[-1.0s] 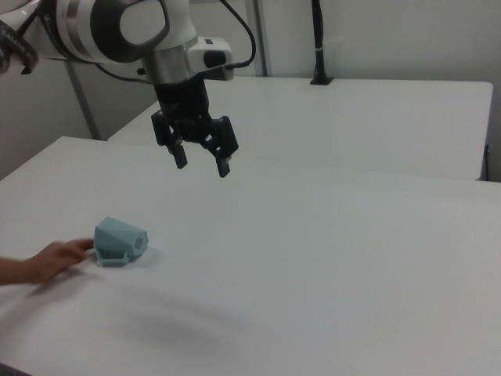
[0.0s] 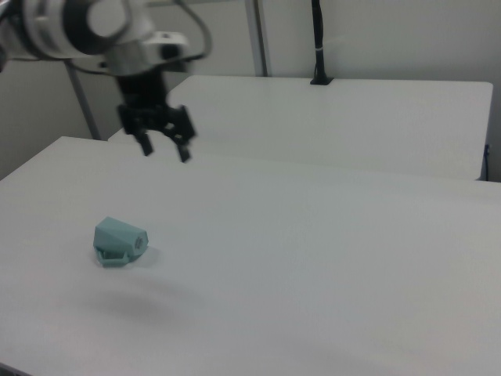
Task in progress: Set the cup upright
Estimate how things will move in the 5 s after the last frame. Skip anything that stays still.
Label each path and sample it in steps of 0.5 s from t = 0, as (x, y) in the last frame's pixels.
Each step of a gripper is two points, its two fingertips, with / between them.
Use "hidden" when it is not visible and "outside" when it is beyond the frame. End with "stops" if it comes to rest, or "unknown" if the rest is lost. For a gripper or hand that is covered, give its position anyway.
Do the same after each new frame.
teal mug: (120, 241) (120, 241) (120, 241) (120, 241) (120, 241) (120, 241) (120, 241) (120, 241) (119, 237) (114, 223) (108, 210)
gripper: (182, 157)/(148, 152) (122, 148)/(102, 158) (85, 149)/(75, 171) (68, 175)/(62, 199) (77, 204)/(75, 227) (92, 210)/(88, 232) (104, 215)/(100, 235) (110, 223)/(109, 235) (113, 223)/(113, 226) (113, 223)/(113, 226) (107, 192)/(107, 193)

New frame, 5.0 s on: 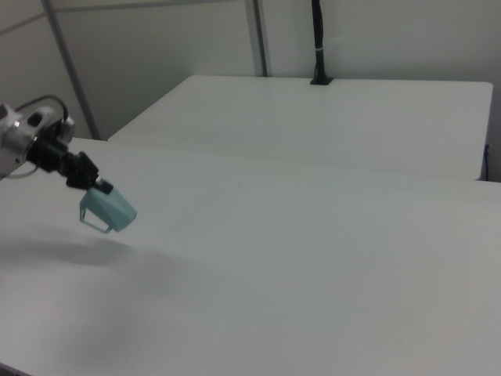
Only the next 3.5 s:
teal mug: (108, 209) (139, 208) (166, 215) (187, 233) (199, 247) (200, 251) stops
gripper: (108, 191)/(107, 192) (151, 175)/(150, 175) (196, 212)/(194, 211) (214, 236)/(212, 234) (217, 247)/(215, 246) (216, 250)/(214, 248) (220, 250)/(200, 232) (216, 171)/(186, 156)

